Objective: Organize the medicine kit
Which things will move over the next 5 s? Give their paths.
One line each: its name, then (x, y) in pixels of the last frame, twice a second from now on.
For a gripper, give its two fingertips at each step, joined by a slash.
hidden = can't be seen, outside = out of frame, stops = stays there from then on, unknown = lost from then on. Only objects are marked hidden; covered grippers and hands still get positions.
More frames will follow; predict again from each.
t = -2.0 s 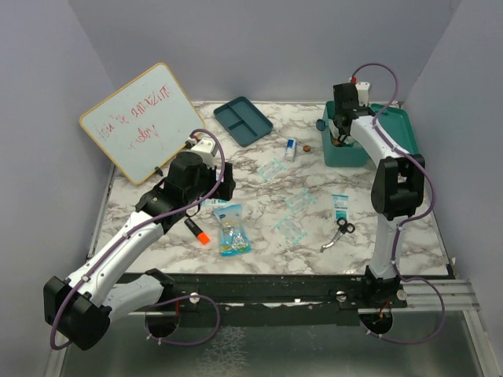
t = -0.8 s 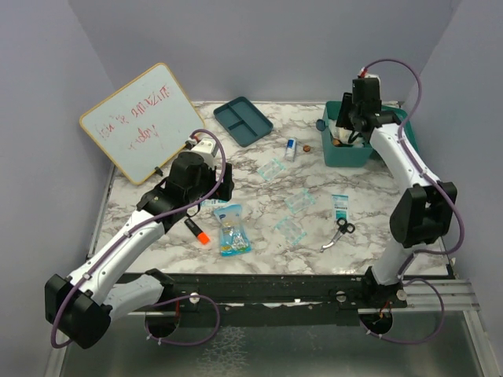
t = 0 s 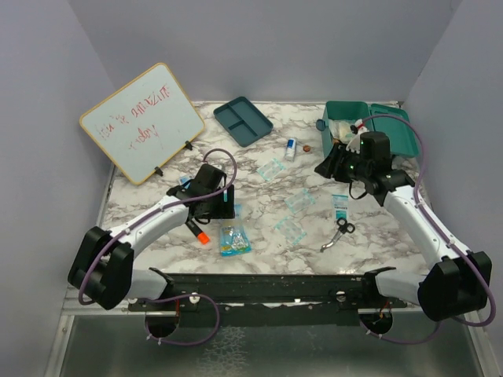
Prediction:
blue and clear pouch of cotton swabs: (233, 231) (233, 231) (233, 232) (243, 222) (251, 203) (257, 183) (265, 174) (277, 162) (309, 139) (342, 119) (351, 127)
robot's left gripper: (214, 215)/(234, 215) (217, 219)/(234, 218) (229, 221)/(231, 221) (242, 213)/(242, 213) (250, 179)/(250, 179) (252, 167)/(252, 167) (252, 170)/(252, 170) (238, 181)/(258, 175) (221, 183)/(246, 187) (212, 188)/(238, 194) (197, 180)/(226, 184)
robot's right gripper: (316, 169)/(326, 171) (313, 170)/(322, 172) (297, 179)/(305, 181) (282, 182)/(291, 183) (270, 187)/(280, 187) (266, 182)/(270, 180) (268, 181)/(268, 181) (285, 165)/(285, 165) (337, 125)/(337, 125) (350, 113)/(350, 113) (358, 121)/(358, 121)

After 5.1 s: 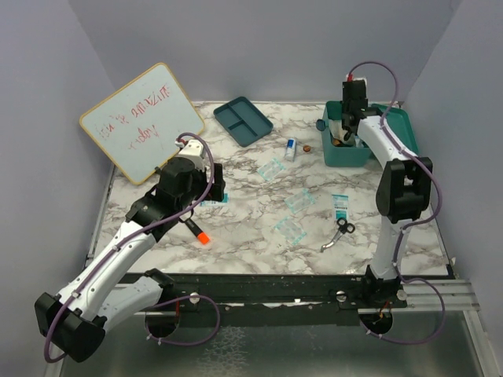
small clear packet with teal header: hidden hidden hidden hidden hidden (154, 220) (154, 220) (156, 219) (159, 215) (163, 211) (163, 211)
robot's left gripper: (195, 179)/(224, 183) (191, 178)/(220, 181) (190, 178)/(219, 181) (191, 180)/(220, 183) (193, 187)/(221, 186) (160, 201)/(181, 185) (149, 222)/(163, 205) (155, 217)/(168, 204) (161, 211)/(166, 207) (163, 203)/(163, 203) (167, 203)/(173, 200)
robot's right gripper: (355, 125)/(355, 125) (351, 137)/(351, 137) (350, 126)/(362, 126) (336, 128)/(363, 132) (334, 159)/(359, 167) (332, 163)/(355, 170) (327, 164)/(349, 171) stops

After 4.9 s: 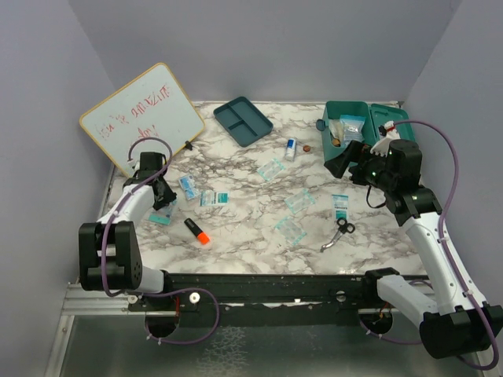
small clear packet with teal header: (163, 211) (163, 209) (164, 209) (164, 208) (164, 208) (164, 203) (170, 194) (185, 184) (216, 182) (234, 184) (239, 185)
robot's left gripper: (164, 203)/(170, 200) (169, 203)/(177, 200) (171, 201)/(178, 198) (157, 200)/(172, 193) (151, 204)/(161, 198) (158, 204)/(163, 200) (166, 199)/(166, 199) (181, 182)/(181, 181) (215, 177)/(216, 177) (235, 179)/(235, 179) (239, 181)/(239, 181)
robot's right gripper: (327, 162)/(349, 168) (327, 162)/(349, 168) (327, 162)/(349, 168) (327, 162)/(349, 168) (328, 162)/(350, 167) (327, 162)/(349, 168) (326, 162)/(347, 167) (319, 161)/(336, 166) (275, 177)/(291, 181) (242, 172)/(256, 173) (241, 177)/(248, 177)

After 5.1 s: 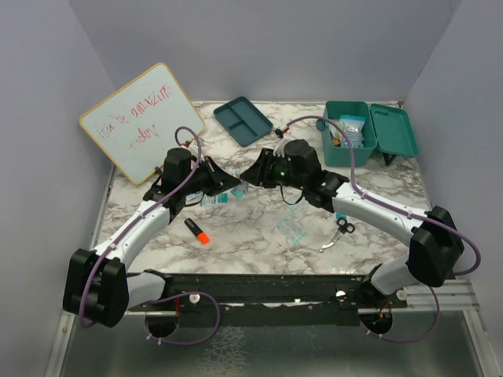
small clear packet with teal header: (240, 185) (241, 185) (261, 172) (302, 141) (335, 127) (340, 128) hidden (337, 135) stops
robot's left gripper: (239, 181)/(240, 181) (238, 181)/(240, 180) (230, 185)/(246, 176) (219, 178)/(241, 178) (210, 181)/(234, 184) stops
robot's right gripper: (241, 176)/(246, 176) (244, 176)/(244, 176) (263, 163)/(263, 163) (299, 137)/(300, 137) (347, 117)/(348, 117) (346, 119)/(346, 119) (339, 129)/(343, 129) (338, 124)/(345, 125) (338, 129)/(341, 129) stops

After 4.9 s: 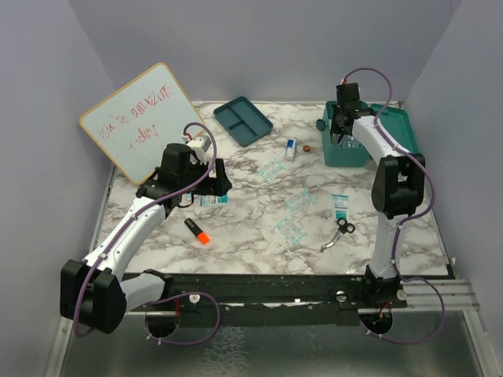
robot's left gripper: (207, 182)/(231, 185) (207, 182)/(231, 185) (207, 183)/(231, 185) (206, 182)/(230, 185) (206, 182)/(230, 185) (199, 183)/(225, 185) (197, 182)/(223, 182) stops
robot's right gripper: (339, 131)/(340, 131) (335, 130)/(340, 131) (346, 120)/(357, 122) (342, 128)/(355, 130) (342, 125)/(355, 127) (346, 116)/(361, 120) (339, 146)/(352, 151) (339, 188)/(350, 195) (347, 209)/(354, 216) (347, 223)/(352, 227) (346, 221)/(350, 226)

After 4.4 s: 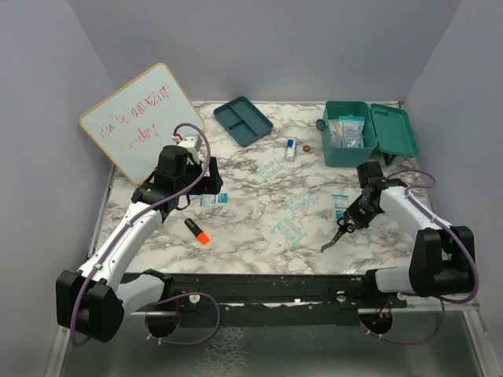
black-handled scissors: (340, 233) (339, 233) (338, 232) (338, 230) (337, 224) (327, 201) (317, 176) (318, 169) (321, 171) stops
dark teal divided tray: (243, 121) (243, 121) (243, 121) (243, 121) (243, 121) (243, 121) (243, 121) (243, 121) (244, 122) (243, 124) (240, 133)
robot's left gripper: (196, 181)/(222, 182) (196, 180)/(222, 181) (196, 180)/(222, 181) (196, 180)/(222, 181) (196, 181)/(222, 182) (197, 181)/(223, 181) (209, 152)/(227, 146) (222, 141)/(235, 136) (227, 140)/(239, 136) (228, 143)/(236, 141) (222, 151)/(225, 150)
robot's right gripper: (347, 222)/(352, 227) (346, 221)/(351, 226) (346, 223)/(349, 226) (347, 222)/(349, 224) (347, 216)/(349, 218) (332, 191)/(334, 192) (322, 158)/(324, 159) (325, 154)/(327, 155) (329, 156)/(331, 157) stops

